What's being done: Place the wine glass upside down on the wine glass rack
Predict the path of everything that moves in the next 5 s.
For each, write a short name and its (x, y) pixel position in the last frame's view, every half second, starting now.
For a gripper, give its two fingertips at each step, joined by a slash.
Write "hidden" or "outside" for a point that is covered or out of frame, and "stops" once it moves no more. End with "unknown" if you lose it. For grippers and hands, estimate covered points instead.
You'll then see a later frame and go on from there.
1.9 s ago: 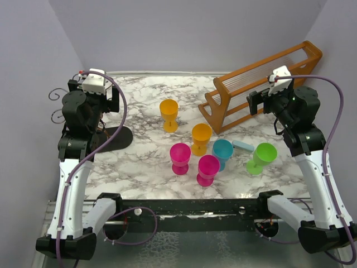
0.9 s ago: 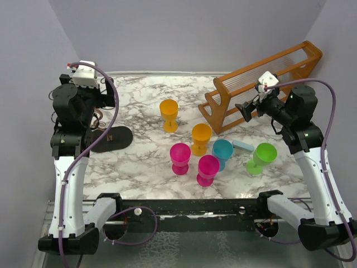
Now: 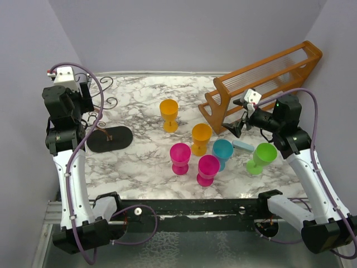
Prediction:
scrolled wire wine glass rack: (96, 122) (96, 122) (96, 122) (95, 120) (97, 115) (105, 111) (114, 108) (121, 103) (125, 105) (129, 107) (129, 109)
robot's left gripper: (64, 99)/(85, 96) (68, 97)/(87, 93) (76, 95)/(85, 93) (85, 87)/(88, 87) (90, 83)/(93, 83) (98, 78)/(101, 78) (103, 73)/(106, 73) (110, 71)/(112, 71) (118, 73)/(120, 73) (126, 73)/(128, 74) (126, 75)/(131, 77)

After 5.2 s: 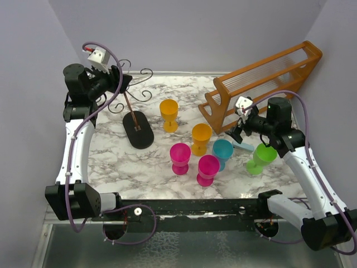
blue plastic wine glass: (221, 154) (221, 154) (221, 154) (224, 153) (233, 148) (234, 132) (216, 94) (204, 67) (198, 58) stops
robot's left gripper: (122, 72)/(132, 76) (109, 66)/(129, 73) (108, 66)/(128, 73) (108, 66)/(128, 73) (108, 66)/(129, 74) (112, 61)/(132, 68) (128, 60)/(144, 64) (149, 52)/(162, 58) (162, 57)/(170, 63) (168, 61)/(171, 63) (172, 64)/(173, 64)
robot's right gripper: (225, 131)/(235, 112) (226, 141)/(232, 126) (223, 144)/(228, 133) (226, 142)/(227, 139) (237, 137)/(238, 136) (243, 121)/(244, 120) (227, 80)/(228, 78) (217, 48)/(218, 46) (210, 45)/(211, 44) (208, 45)/(209, 44) (207, 47)/(208, 46)

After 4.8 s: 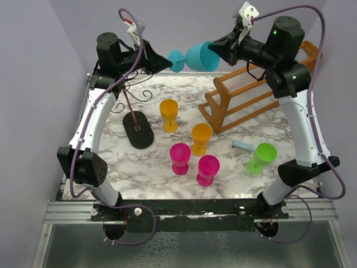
blue plastic wine glass: (196, 58) (196, 61) (196, 64) (189, 67) (168, 56) (140, 44) (110, 40) (102, 56) (111, 70) (119, 78) (125, 82)
robot's left gripper: (171, 62)/(172, 62) (172, 66)/(173, 66) (172, 66)/(173, 67) (167, 63)/(167, 63) (141, 46)/(141, 46) (109, 37)/(110, 38) (78, 34)/(79, 34) (80, 50)/(81, 50) (99, 60)/(99, 60) (108, 63)/(109, 63) (115, 66)/(115, 67)
robot's right gripper: (208, 46)/(209, 45) (206, 50)/(207, 49) (207, 52)/(208, 51) (205, 63)/(216, 46) (218, 66)/(234, 42) (216, 75)/(231, 51) (214, 77)/(228, 54) (211, 80)/(224, 57) (210, 84)/(222, 62) (210, 86)/(221, 64) (211, 88)/(223, 66)

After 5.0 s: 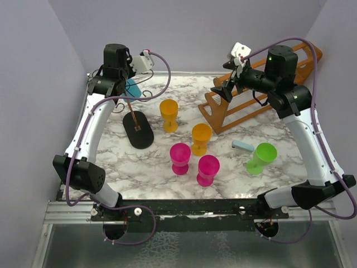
blue plastic wine glass: (125, 82) (131, 83) (135, 77) (132, 74) (130, 75) (129, 78) (128, 81) (129, 81) stops
robot's left gripper: (115, 66)/(115, 67) (123, 66)/(123, 66) (125, 59)/(125, 59) (121, 56)/(121, 57) (120, 59)/(120, 60) (120, 63)/(120, 64) (118, 60)/(121, 65) (119, 61)/(125, 71) (119, 56)/(130, 74) (124, 55)/(137, 75) (123, 54)/(142, 71)
robot's right gripper: (211, 88)/(223, 66) (213, 88)/(225, 66) (215, 89)/(227, 66) (216, 90)/(228, 68) (216, 90)/(228, 68) (216, 90)/(228, 68) (217, 90)/(229, 68) (219, 91)/(231, 69) (219, 98)/(229, 76) (214, 105)/(221, 85) (199, 119)/(203, 101)

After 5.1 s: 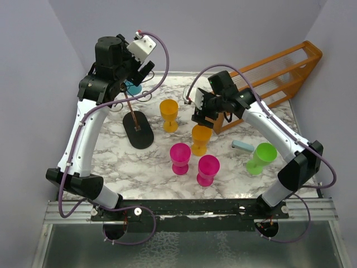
orange plastic wine glass: (201, 138) (201, 137) (201, 134) (200, 122) (200, 99) (195, 70) (192, 68) (191, 69) (187, 71) (168, 55) (141, 41)
robot's left gripper: (123, 53)/(142, 70) (123, 53)/(142, 69) (123, 55)/(142, 72) (118, 54)/(138, 72) (123, 52)/(145, 68) (149, 54)/(168, 61) (164, 62)/(174, 64) (169, 66)/(170, 66) (166, 69)/(166, 69) (142, 55)/(142, 55) (112, 39)/(112, 39)
robot's right gripper: (199, 124)/(202, 107) (203, 129)/(205, 116) (203, 127)/(204, 125) (201, 111)/(201, 110) (206, 88)/(207, 87) (207, 60)/(208, 59) (207, 60)/(208, 58) (206, 60)/(207, 59) (206, 66)/(212, 60) (203, 81)/(218, 58) (214, 93)/(228, 69)

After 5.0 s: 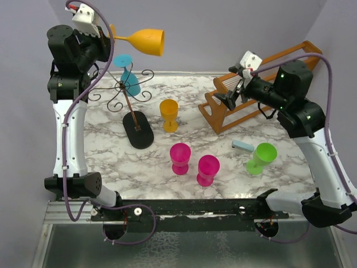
orange plastic wine glass: (141, 41) (97, 38) (54, 56) (71, 72) (88, 85) (101, 89) (107, 85) (107, 83) (107, 86) (107, 89) (107, 90)
robot's left gripper: (111, 39)/(112, 39) (68, 38)/(69, 39) (31, 54)/(32, 55) (57, 78)/(57, 79) (73, 74)/(73, 75) (95, 74)/(95, 75) (103, 69)/(103, 70) (95, 64)/(96, 65) (95, 69)/(96, 69) (97, 71)/(98, 73) (99, 74)/(101, 77)
robot's right gripper: (213, 93)/(228, 69) (206, 115)/(216, 94) (205, 119)/(214, 98) stops

